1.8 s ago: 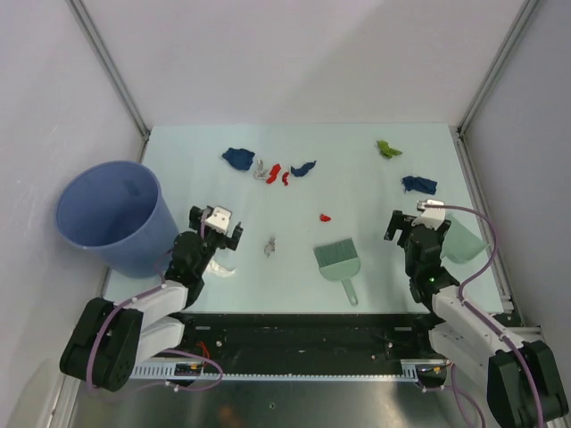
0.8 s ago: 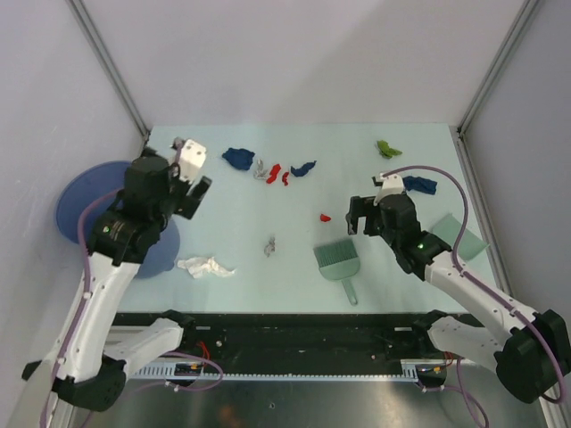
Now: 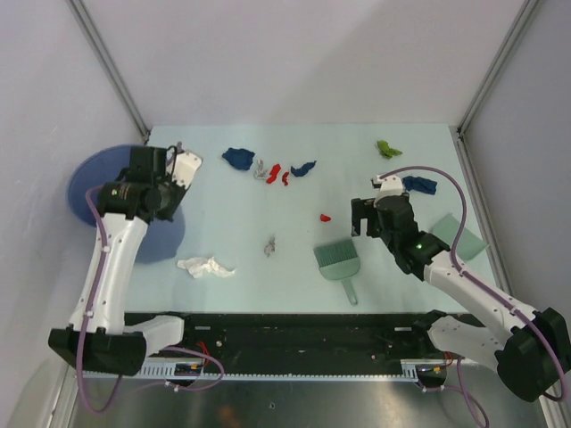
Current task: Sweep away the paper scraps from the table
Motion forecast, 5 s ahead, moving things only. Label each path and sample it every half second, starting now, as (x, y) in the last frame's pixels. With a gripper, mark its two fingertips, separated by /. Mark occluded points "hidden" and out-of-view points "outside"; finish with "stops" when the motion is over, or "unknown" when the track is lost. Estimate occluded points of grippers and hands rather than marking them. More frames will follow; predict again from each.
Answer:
blue bin: (126, 203) (149, 162) (159, 144) stops
green dustpan: (456, 242) (456, 242) (456, 243) (455, 245) (451, 250) (394, 227) (297, 211) (247, 217) (250, 215) stops
robot's left gripper: (168, 208)/(168, 208) (191, 151)/(192, 152) (176, 125)/(205, 139) (196, 139)/(226, 160) (201, 180)/(227, 202) (199, 199)/(224, 221) (178, 203)/(206, 222) (174, 205)/(202, 224) (183, 198)/(210, 219) (309, 240)/(296, 272) (359, 284)/(333, 301)
robot's right gripper: (354, 218)/(385, 213) (353, 217)/(385, 213) (422, 208)/(452, 222) (428, 228)/(451, 243) (435, 235)/(438, 237) (405, 206)/(405, 206) (259, 192)/(259, 192) (227, 211)/(232, 210) (231, 206)/(260, 196) (375, 181)/(405, 188) (397, 198)/(426, 208)

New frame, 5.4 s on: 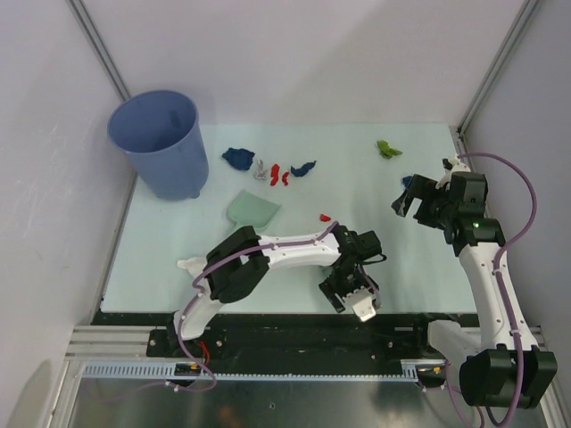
green hand brush: (338, 266) (336, 255) (342, 223) (345, 203) (339, 199) (339, 196) (358, 200) (375, 203) (387, 203) (391, 207) (394, 209)
robot's left gripper: (355, 291)/(334, 303) (348, 288)/(348, 288) (369, 205)/(369, 206) (370, 196)/(370, 196) (368, 195)/(368, 196) (368, 192)/(369, 193) (332, 155)/(344, 189) (221, 197)/(243, 220) (201, 223)/(225, 241) (206, 229)/(229, 244) (226, 231)/(245, 246)
robot's right gripper: (394, 205)/(423, 214) (395, 204)/(423, 213) (409, 186)/(428, 196) (368, 189)/(377, 193) (378, 182)/(384, 186) (372, 182)/(375, 185) (387, 187)/(387, 187) (396, 183)/(396, 183) (402, 190)/(403, 190) (405, 191)/(405, 191) (410, 194)/(410, 194)

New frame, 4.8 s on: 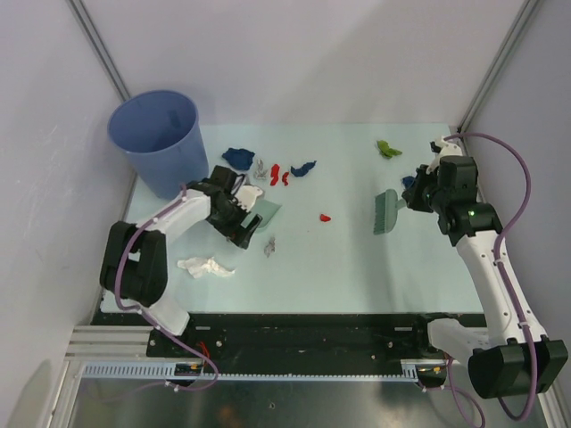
green dustpan: (252, 214) (260, 217) (253, 209) (250, 207) (249, 208) (251, 209) (269, 222) (279, 239) (302, 248) (306, 244) (302, 230)
green hand brush: (393, 210) (396, 209) (398, 151) hidden hidden hidden (401, 180) (392, 208) (381, 210) (352, 212) (336, 204)
green paper scrap: (388, 149) (388, 149) (388, 149) hidden hidden (355, 218) (356, 220) (356, 220) (356, 220) (336, 226) (297, 233)
robot's left gripper: (226, 231)/(246, 246) (235, 239)/(237, 241) (220, 225)/(225, 230) (216, 232)/(221, 237) (214, 230)/(218, 235) (214, 230)/(218, 235) (231, 236)/(234, 243) (239, 254)/(241, 261) (267, 253)/(269, 259) (272, 252)/(273, 258) (267, 244)/(270, 250)
robot's right gripper: (407, 194)/(408, 194) (412, 194)/(412, 194) (411, 147)/(412, 147) (397, 105)/(397, 105) (358, 157)/(359, 156) (341, 197)/(341, 197) (396, 163)/(397, 163) (398, 192)/(398, 192) (389, 190)/(390, 189) (347, 195)/(348, 195) (337, 201)/(338, 201)

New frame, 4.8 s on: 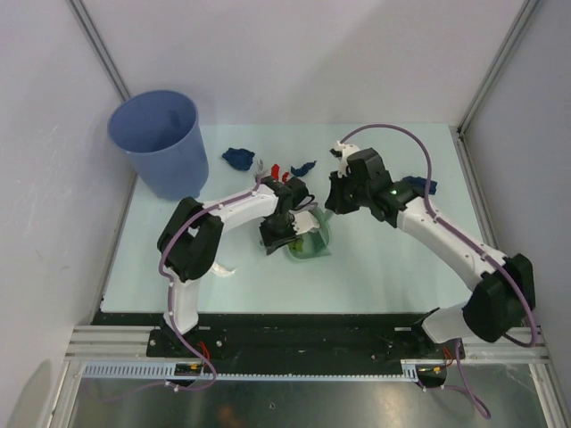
green dustpan: (303, 238) (299, 213) (260, 147) (183, 105) (128, 88) (119, 85) (144, 79) (234, 159) (264, 200) (267, 214) (264, 214)
green hand brush: (325, 222) (362, 165) (405, 152) (380, 181) (368, 192) (364, 194) (379, 186) (419, 178) (423, 182) (400, 195) hidden
green paper scrap: (297, 241) (296, 215) (252, 160) (188, 125) (147, 114) (118, 113) hidden hidden hidden hidden hidden
wide blue paper scrap: (419, 185) hidden (419, 185) hidden hidden hidden hidden (419, 185) hidden (414, 185) (396, 182)
robot's left gripper: (267, 248)/(269, 253) (264, 227)/(267, 232) (230, 180)/(235, 185) (158, 146)/(167, 150) (98, 134)/(108, 138) (94, 105)/(100, 113) (101, 104)/(107, 112) (198, 179)/(203, 186) (232, 227)/(235, 233) (231, 231)/(234, 236) (226, 231)/(230, 237)
robot's right gripper: (327, 205)/(328, 204) (380, 157)/(380, 157) (423, 149)/(424, 149) (391, 172)/(392, 172) (381, 178)/(382, 178) (377, 182)/(377, 182) (390, 177)/(390, 177) (429, 157)/(430, 157) (433, 162)/(433, 162) (390, 186)/(390, 185) (361, 187)/(361, 186)

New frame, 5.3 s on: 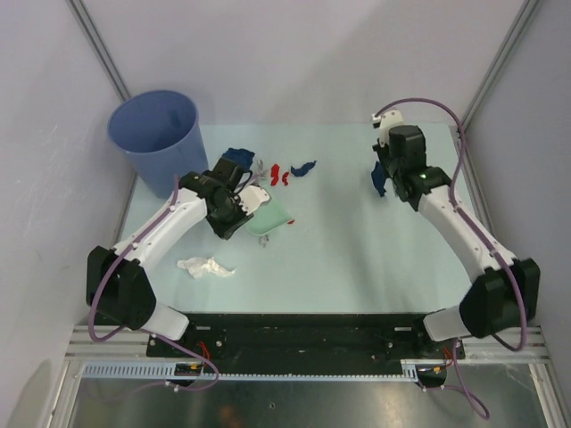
green dustpan: (262, 214) (254, 215) (243, 213) (238, 215) (234, 218) (245, 230) (245, 230) (232, 235) (242, 228) (261, 206) (235, 140)
green hand brush: hidden hidden hidden hidden hidden (324, 193) (347, 201) (338, 213) (336, 192) (343, 160) (351, 162)
wide blue paper scrap: (379, 178) (355, 176) (315, 205) (302, 217) (302, 218) (303, 223) (303, 226) (303, 226) (292, 218) (275, 207) (238, 152)
thin blue paper scrap: (303, 169) (303, 169) (303, 169) (303, 169) hidden (301, 209) (302, 210) (302, 210) (293, 210) (280, 210) (270, 207)
small red paper scrap: (289, 219) (289, 219) (286, 220) (280, 221) (280, 221) (280, 221) (280, 221) (280, 221) (278, 211) (275, 195) hidden
grey paper scrap: (263, 237) (263, 237) (263, 237) (263, 237) (263, 237) hidden (263, 237) (263, 237) (264, 226) (265, 209) (234, 152)
robot's left gripper: (225, 232)/(229, 237) (217, 232)/(221, 238) (209, 230)/(213, 236) (202, 236)/(207, 241) (199, 239)/(204, 243) (209, 242)/(213, 247) (214, 252)/(217, 258) (190, 246)/(194, 252) (215, 253)/(218, 259) (230, 241)/(233, 246) (218, 172)/(223, 176)
robot's right gripper: (391, 159)/(391, 159) (363, 172)/(363, 172) (338, 181)/(339, 180) (313, 136)/(313, 135) (306, 181)/(306, 181) (330, 189)/(330, 188) (348, 191)/(348, 191) (336, 196)/(337, 196) (282, 204)/(283, 204) (316, 169)/(316, 169) (369, 151)/(370, 151)

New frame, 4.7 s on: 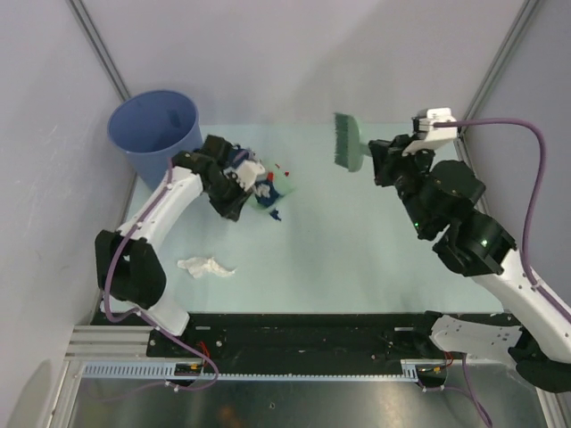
green dustpan: (264, 187) (202, 103) (118, 81) (112, 96) (125, 96) (128, 96) (147, 111) (210, 150) (234, 226) (237, 262) (246, 259)
green hand brush: (355, 144) (347, 176) (341, 187) (338, 191) (316, 204) (228, 239) (203, 260) (261, 243) (333, 225) (330, 232) (293, 229)
wide blue paper scrap: (265, 192) (205, 119) (110, 85) (125, 91) hidden hidden hidden hidden hidden hidden hidden
small red paper scrap: (270, 177) hidden (117, 78) hidden hidden hidden hidden hidden hidden hidden hidden
grey paper scrap: (262, 191) (213, 124) hidden hidden hidden hidden hidden hidden hidden hidden hidden
white paper scrap: (205, 267) (205, 267) (205, 267) (205, 267) (205, 267) (205, 267) (219, 263) (263, 252) (282, 248) (282, 248) (269, 254)
robot's left gripper: (233, 214)/(237, 219) (175, 144)/(183, 148) (89, 120)/(97, 127) (85, 112)/(89, 121) (92, 94)/(95, 104) (80, 115)/(90, 121) (121, 159)/(131, 164) (162, 174)/(170, 179) (199, 242)/(203, 248) (196, 277)/(199, 283) (208, 275)/(211, 281)
robot's right gripper: (370, 141)/(371, 141) (357, 166)/(358, 166) (349, 176)/(350, 176) (347, 181)/(348, 181) (338, 189)/(339, 188) (238, 220)/(238, 220) (199, 239)/(199, 239) (294, 215)/(295, 215) (352, 196)/(353, 196) (327, 217)/(327, 216) (272, 222)/(273, 221)

